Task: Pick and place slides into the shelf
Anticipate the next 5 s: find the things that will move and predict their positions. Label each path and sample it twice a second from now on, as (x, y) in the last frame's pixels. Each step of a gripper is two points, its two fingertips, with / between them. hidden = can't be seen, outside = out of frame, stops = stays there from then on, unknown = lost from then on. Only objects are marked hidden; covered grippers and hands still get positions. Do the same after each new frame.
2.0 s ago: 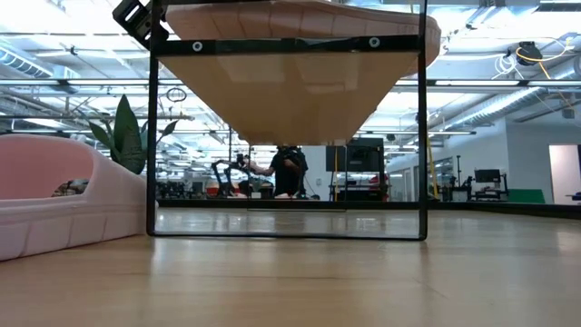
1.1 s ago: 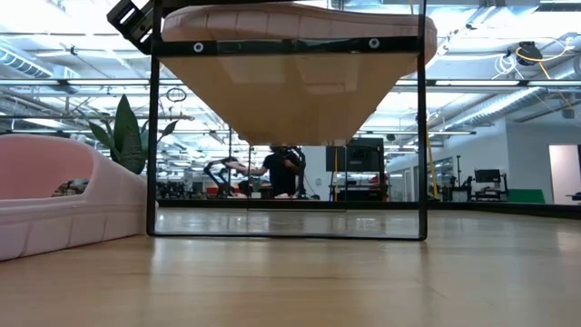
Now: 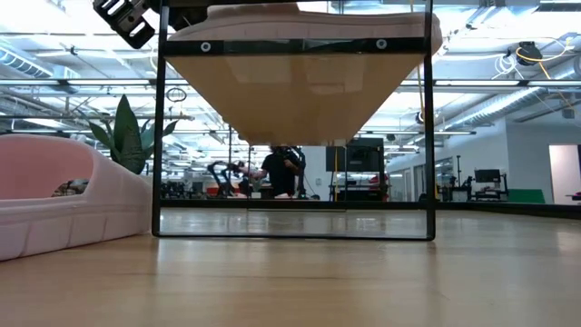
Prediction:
robot's left gripper: (208, 7)/outside (178, 45)/(192, 33) (193, 74)/(206, 62) (177, 93)/(191, 83) (41, 92)/(56, 88) (12, 77)/(26, 68) outside/(6, 44) outside outside outside outside

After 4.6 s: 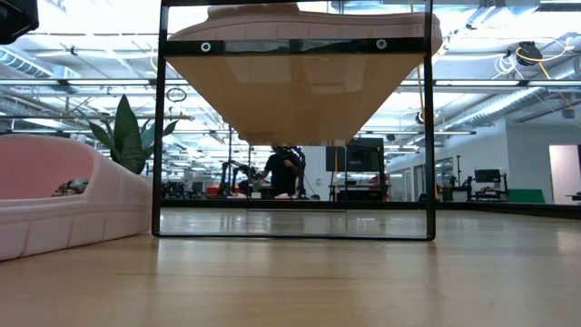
pink slide sandal: (53, 200) (53, 200) (53, 200) (53, 200) (53, 200) (53, 200) (53, 203) (53, 202) (55, 200) (62, 200) (83, 201)
robot's left gripper: outside outside outside outside outside outside (7, 159)/(46, 139) outside outside outside/(5, 191) (48, 199)/(77, 189)

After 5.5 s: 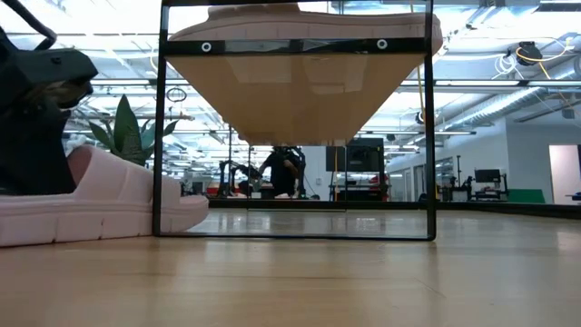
pink slide sandal: (89, 203) (89, 203) (98, 203) (102, 201) (96, 192) (83, 167) (57, 120) (76, 67) (146, 19) hidden hidden
robot's left gripper: (80, 214)/(84, 213) (81, 208)/(85, 206) (93, 201)/(105, 195) (104, 199)/(115, 195) (124, 201)/(124, 201) (69, 198)/(69, 198) (35, 136)/(35, 136) (77, 74)/(77, 74) (148, 23)/(148, 23) outside outside

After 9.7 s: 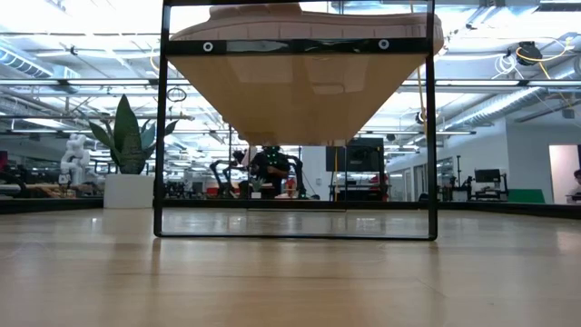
pink slide sandal: (304, 33) (304, 33) (304, 33) (304, 33) (304, 33) (304, 33) (304, 33) (301, 30) (303, 26) (307, 22) (310, 18)
pink slide sandal: hidden hidden hidden hidden (295, 18) (310, 28) (318, 36) (314, 38) hidden hidden hidden
robot's right gripper: outside outside outside outside outside (278, 15)/(278, 15) (283, 34)/(283, 34) (283, 32)/(283, 32) (278, 32)/(278, 32) (282, 31)/(282, 31) (285, 30)/(280, 33)

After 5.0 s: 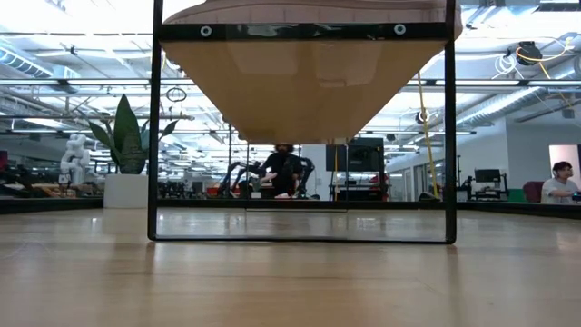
robot's right gripper: (285, 30)/(280, 33) (288, 34)/(279, 38) (290, 52)/(281, 55) (297, 52)/(287, 56) (297, 44)/(284, 49) (300, 56)/(288, 58) (327, 43)/(314, 50) (333, 2)/(321, 22) outside/(310, 20) outside/(291, 25) (287, 13)/(294, 40)

